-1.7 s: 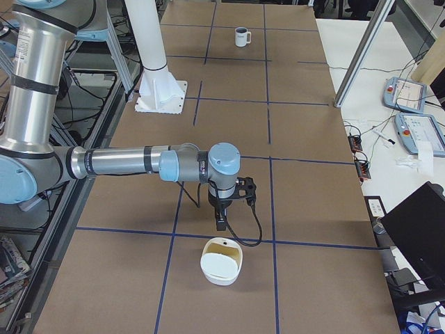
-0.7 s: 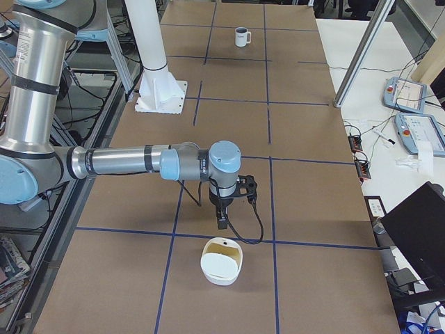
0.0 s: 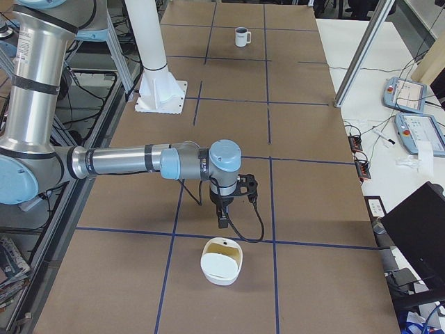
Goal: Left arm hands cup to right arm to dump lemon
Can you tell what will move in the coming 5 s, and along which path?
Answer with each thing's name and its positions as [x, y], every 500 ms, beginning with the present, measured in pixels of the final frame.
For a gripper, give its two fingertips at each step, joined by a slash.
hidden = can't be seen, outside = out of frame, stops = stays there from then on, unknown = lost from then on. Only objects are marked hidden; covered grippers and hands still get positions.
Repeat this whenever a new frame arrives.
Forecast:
white mug: [242, 37] [242, 37] [242, 37] [242, 37] [242, 37] [242, 37] [242, 36] [243, 32] [251, 33] [252, 39] [253, 46]
robot's left gripper: outside/[244, 4] [244, 14]/[243, 20] [241, 21]/[240, 28] [241, 24]/[241, 31] [242, 27]/[242, 32] [242, 29]/[242, 31] [242, 29]/[242, 29] [243, 24]/[243, 24] [249, 24]/[249, 24] [252, 28]/[252, 28] [251, 38]/[251, 38]
robot's right gripper: [219, 202]/[222, 225] [219, 202]/[222, 225] [219, 202]/[222, 225] [219, 202]/[222, 225] [219, 202]/[222, 225] [220, 202]/[222, 225] [222, 200]/[225, 223] [233, 194]/[240, 216] [257, 167]/[270, 185] [262, 135]/[279, 146] [255, 104]/[271, 112]

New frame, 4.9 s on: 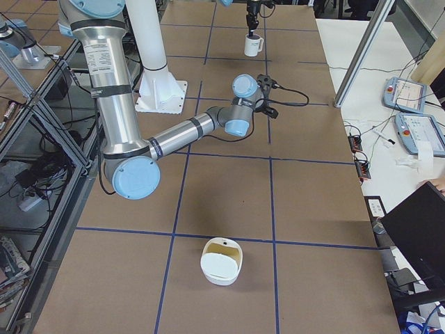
white mug: [253, 45] [254, 53] [253, 59] [249, 62] [245, 65] [244, 67] [244, 68] stops
robot's left gripper: [250, 36]/[251, 37] [252, 45]/[252, 45] [250, 51]/[250, 51] [244, 55]/[245, 55] [238, 58]/[239, 59] [237, 60]/[237, 60] [238, 62]/[238, 62] [238, 62]/[238, 62] [237, 61]/[237, 62] [237, 61]/[237, 61] [236, 58]/[241, 60]
robot's right gripper: [257, 109]/[273, 117] [243, 77]/[256, 84] [237, 68]/[248, 75] [237, 70]/[248, 77] [237, 70]/[248, 77] [237, 70]/[248, 77] [237, 70]/[248, 77] [237, 70]/[248, 77] [237, 70]/[248, 77] [237, 69]/[248, 76] [234, 66]/[244, 73]

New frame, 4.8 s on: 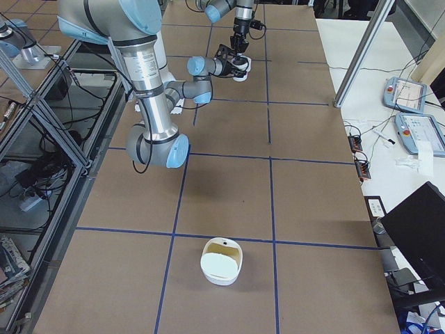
white mug: [241, 69] [242, 70] [244, 71] [253, 79] [268, 97] [254, 126] [239, 156] [227, 181] [223, 195] [223, 204] [227, 202]
lemon slice: hidden hidden hidden hidden hidden hidden hidden [226, 183] [222, 198] hidden hidden
lemon slice: hidden hidden hidden hidden hidden hidden hidden [226, 183] [222, 198] hidden hidden
robot's left gripper: [236, 61]/[237, 61] [239, 48]/[248, 52] [246, 40]/[255, 44] [253, 35]/[256, 41] [255, 21]/[253, 27] [255, 15]/[252, 22] stops
robot's right gripper: [236, 67]/[246, 73] [234, 68]/[243, 74] [236, 68]/[246, 75] [247, 73]/[255, 82] [264, 92]/[271, 102] [255, 115]/[262, 127] [236, 147]/[243, 163] [224, 174]/[230, 193] [220, 187]/[222, 208] [224, 193]/[223, 210] [233, 194]/[230, 203]

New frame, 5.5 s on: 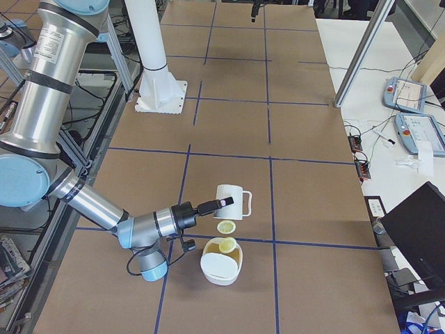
white mug: [230, 202] [229, 208] [229, 212] [230, 209] [240, 193] [249, 177] [257, 166] [262, 160] [268, 148] [274, 133] [279, 118]
lemon slice: [226, 227] [225, 243] [224, 255] hidden hidden hidden hidden hidden hidden hidden hidden
robot's left gripper: [256, 16]/[253, 23] [256, 16]/[253, 23] [256, 16]/[253, 23] [256, 17]/[253, 23] [256, 17]/[254, 23] [257, 17]/[254, 23] [257, 17]/[254, 23] [257, 17]/[254, 23] [257, 19]/[253, 26] [257, 24]/[255, 31] [256, 29]/[256, 35]
robot's right gripper: [234, 200]/[230, 202] [233, 210]/[230, 206] [233, 212]/[229, 208] [232, 211]/[229, 207] [237, 198]/[232, 200] [255, 172]/[248, 182] [262, 150]/[255, 169] [260, 146]/[260, 169] [264, 144]/[271, 163] [274, 132]/[285, 146] [276, 115]/[285, 126]

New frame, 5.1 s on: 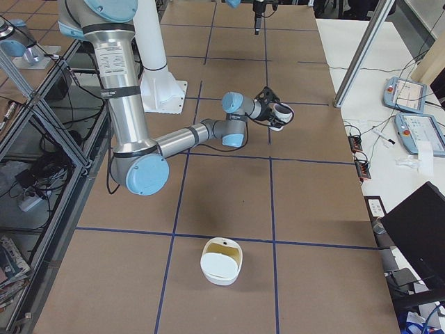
white mug: [280, 116] [271, 96] [264, 82] [263, 81] stops
robot's left gripper: [256, 29]/[257, 36] [258, 32]/[262, 38] [258, 41]/[263, 46] [257, 50]/[262, 56] [260, 59]/[265, 66] [258, 68]/[263, 74] [258, 70]/[261, 75] [258, 72]/[261, 75] stops
robot's right gripper: [275, 112]/[284, 123] [264, 92]/[271, 98] [261, 80]/[267, 86] [259, 78]/[265, 84] stops

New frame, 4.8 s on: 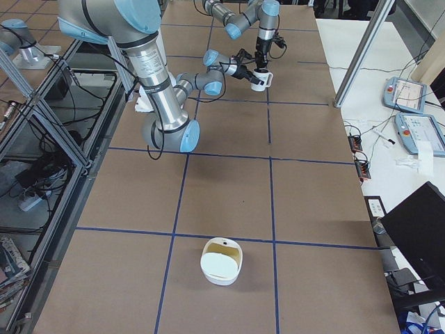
white mug: [261, 79] [261, 80] [263, 78] [270, 71] [277, 63] [271, 52] [261, 40] [251, 28] [248, 26] [247, 30] [245, 33]
robot's left gripper: [258, 74]/[259, 75] [258, 74]/[259, 75] [260, 74]/[260, 74] [272, 68]/[273, 68] [277, 59]/[277, 59] [267, 42]/[267, 42] [259, 25]/[259, 25] [250, 18]/[250, 18] [248, 20]/[248, 20] [247, 26]/[247, 26] [244, 29]/[244, 30]
robot's right gripper: [258, 78]/[264, 84] [256, 77]/[264, 84] [256, 78]/[263, 85] [255, 79]/[262, 85] [256, 75]/[263, 82] [264, 80]/[273, 88] [275, 91]/[284, 102] [281, 113]/[291, 127] [284, 130]/[293, 147] [281, 149]/[293, 167] [271, 163]/[282, 181]

